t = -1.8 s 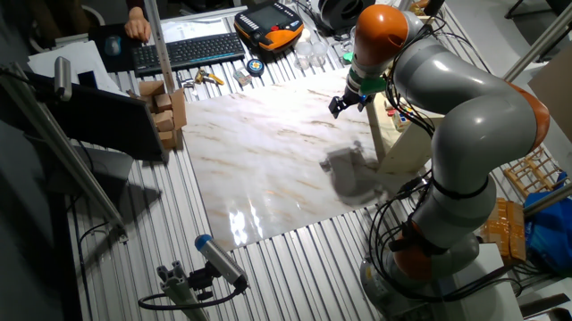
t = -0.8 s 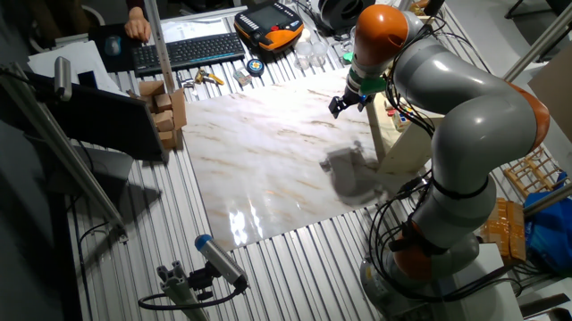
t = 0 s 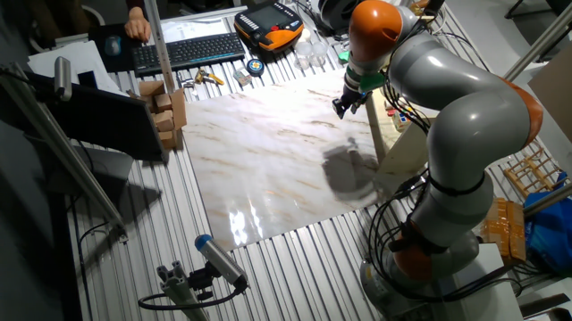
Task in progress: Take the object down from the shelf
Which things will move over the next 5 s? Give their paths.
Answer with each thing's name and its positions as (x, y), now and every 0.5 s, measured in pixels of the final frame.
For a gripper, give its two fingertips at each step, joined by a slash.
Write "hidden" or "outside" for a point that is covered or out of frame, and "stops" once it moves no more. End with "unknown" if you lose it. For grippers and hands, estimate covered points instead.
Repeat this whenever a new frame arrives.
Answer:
gripper: (340, 117)/(351, 113) (344, 116)/(346, 115) (346, 115)/(346, 115) (350, 118)/(350, 118) (359, 116)/(359, 116) (369, 113)/(369, 113) (375, 114)/(375, 114) (382, 115)/(382, 115) (385, 114)/(385, 114) stops

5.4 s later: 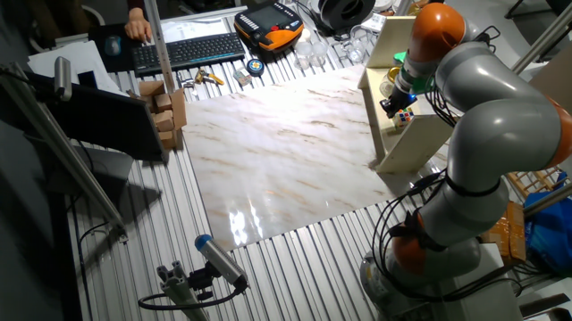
gripper: (387, 117)/(387, 117) (383, 115)/(383, 115) (383, 115)/(383, 115) (384, 115)/(384, 115) (384, 115)/(384, 115) (386, 116)/(386, 116) (393, 117)/(393, 117) (396, 115)/(396, 115) stops

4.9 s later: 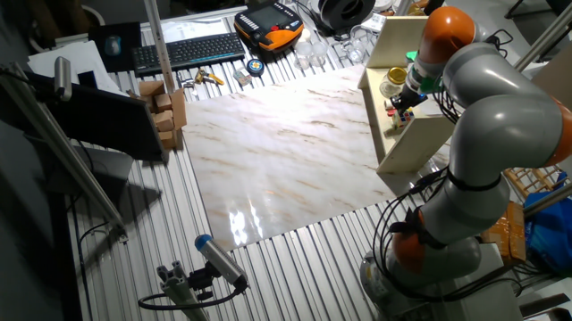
gripper: (397, 113)/(397, 113) (397, 113)/(397, 113) (397, 113)/(397, 113) (398, 113)/(398, 113) (400, 111)/(401, 111) (396, 112)/(406, 110) (396, 111)/(414, 107) (395, 111)/(417, 107) (396, 112)/(415, 108) stops

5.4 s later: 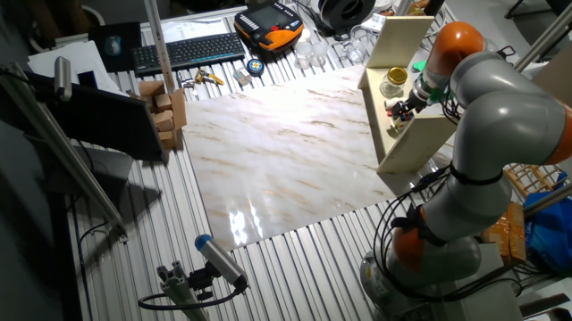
Rubik's cube: (403, 119) (403, 119) (403, 119) (403, 119) (402, 117) (400, 114) (398, 114) (394, 116) (391, 117) stops
gripper: (392, 118)/(413, 112) (393, 118)/(410, 114) (395, 118)/(407, 115) (395, 118)/(407, 115) (395, 115)/(407, 112) (392, 112)/(405, 109) (388, 112)/(401, 109) (384, 114)/(397, 112) (380, 116)/(393, 114) stops

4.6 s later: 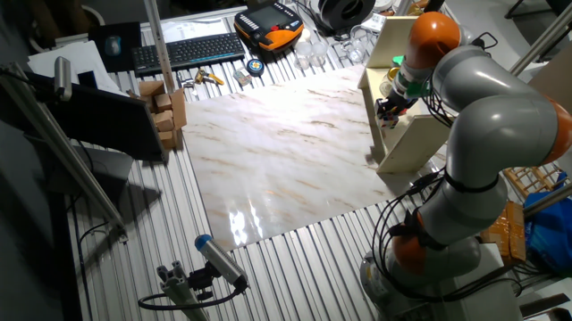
Rubik's cube: (388, 119) (388, 119) (388, 119) (381, 118) (372, 118) (364, 119) (356, 122) (349, 124) (343, 129) stops
gripper: (378, 117)/(391, 115) (378, 117)/(391, 115) (378, 117)/(391, 115) (373, 115)/(387, 113) (363, 115)/(377, 114) (353, 116)/(367, 114) (345, 119)/(359, 118) (339, 122)/(353, 121) (334, 126)/(347, 126) stops

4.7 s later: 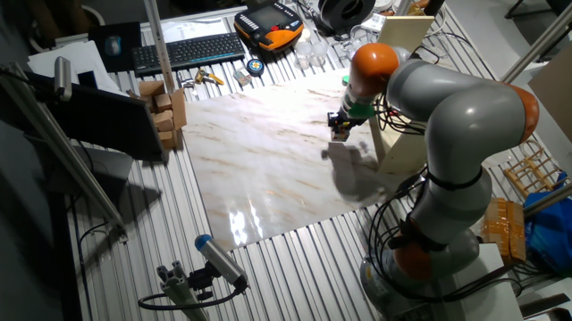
Rubik's cube: (341, 132) (341, 132) (339, 132) (333, 134) (327, 138) (325, 139) stops
gripper: (332, 129)/(346, 129) (332, 130)/(346, 128) (332, 130)/(346, 128) (325, 131)/(338, 130) (319, 134)/(332, 133) (316, 136)/(330, 135) stops

